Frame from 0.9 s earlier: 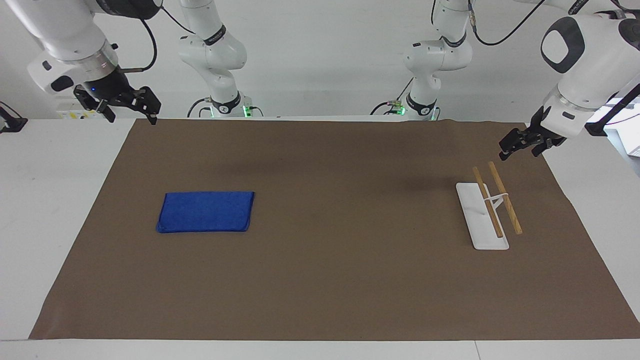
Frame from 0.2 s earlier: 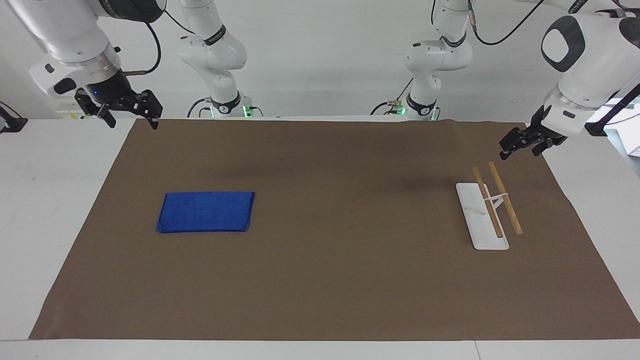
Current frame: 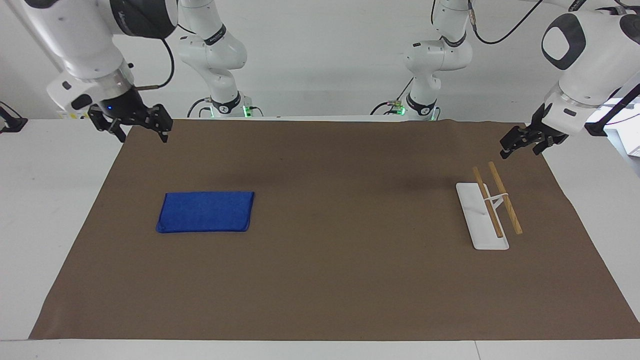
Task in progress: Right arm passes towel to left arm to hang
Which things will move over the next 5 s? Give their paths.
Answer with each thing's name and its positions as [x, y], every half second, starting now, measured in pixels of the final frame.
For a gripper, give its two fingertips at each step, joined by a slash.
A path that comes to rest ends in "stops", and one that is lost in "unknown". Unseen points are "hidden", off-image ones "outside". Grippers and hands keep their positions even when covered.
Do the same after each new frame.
blue towel: [206, 212] [206, 212] [206, 212] [206, 212] [208, 213] [244, 211] [311, 188] [355, 181] [372, 180] stops
robot's left gripper: [506, 156]/[536, 152] [506, 155]/[536, 151] [506, 155]/[536, 151] [506, 155]/[536, 151] [506, 155]/[536, 151] [506, 154]/[535, 150] [487, 168]/[511, 158] [430, 176]/[443, 158] [401, 175]/[414, 159] [390, 185]/[400, 174] [392, 182]/[392, 182]
robot's right gripper: [125, 139]/[164, 139] [190, 205]/[220, 204] [197, 213]/[223, 212] [196, 214]/[219, 213] [207, 214]/[210, 214] [239, 208]/[240, 208] [310, 185]/[310, 185] [351, 178]/[351, 179] [366, 175]/[366, 176] stops

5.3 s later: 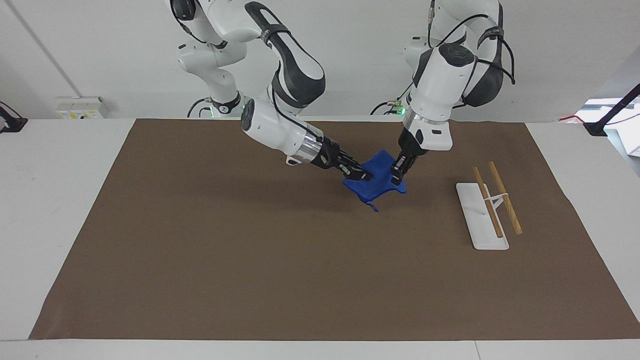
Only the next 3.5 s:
blue towel: [375, 179] [431, 206] [477, 206] [495, 209] [505, 205] [509, 203] [505, 206] [496, 213]
robot's left gripper: [396, 184]/[396, 183] [441, 188]/[441, 188] [497, 195]/[497, 195] [532, 196]/[532, 196] [550, 191]/[550, 191] [560, 188]/[561, 188] [538, 194]/[539, 193] [540, 195]/[546, 187]
robot's right gripper: [367, 173]/[369, 177] [315, 180]/[337, 188] [188, 178]/[221, 178] [132, 125]/[172, 126] [125, 118]/[165, 118] [138, 120]/[175, 118] stops

